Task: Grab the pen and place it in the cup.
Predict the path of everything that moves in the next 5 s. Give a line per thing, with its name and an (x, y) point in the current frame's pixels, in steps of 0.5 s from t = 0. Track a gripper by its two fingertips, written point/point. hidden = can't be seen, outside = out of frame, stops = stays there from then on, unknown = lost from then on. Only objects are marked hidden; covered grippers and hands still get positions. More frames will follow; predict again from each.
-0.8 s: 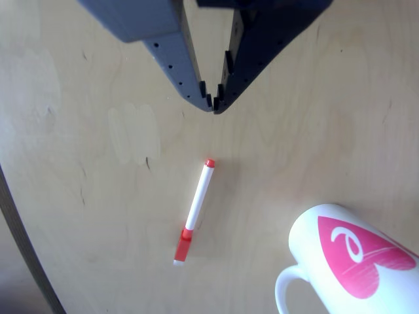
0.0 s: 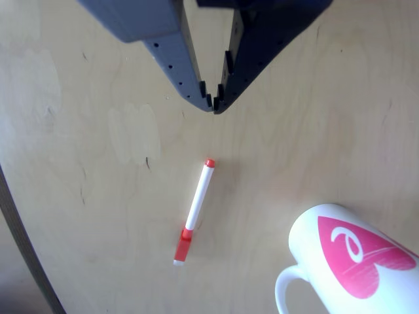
white marker pen with red cap: (194, 213) (194, 213) (194, 213) (198, 213) (195, 183) (191, 154) (189, 132) (191, 141) (193, 150) (195, 155) (177, 148)
grey and black robot gripper: (211, 111)/(215, 113) (211, 111)/(215, 113) (211, 111)/(215, 113) (211, 111)/(215, 113) (204, 112)/(215, 113) (197, 114)/(215, 113) (190, 115)/(215, 113) (183, 115)/(215, 113) (175, 115)/(215, 113) (169, 116)/(215, 113) (168, 115)/(215, 113)

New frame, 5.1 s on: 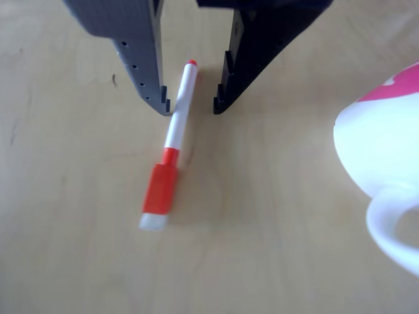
white marker pen with red cap: (172, 147) (166, 149) (182, 149) (197, 148) (210, 148) stops
grey and black robot gripper: (168, 115)/(215, 113) (168, 115)/(215, 113) (179, 114)/(216, 113) (190, 114)/(216, 113) (199, 113)/(217, 113) stops

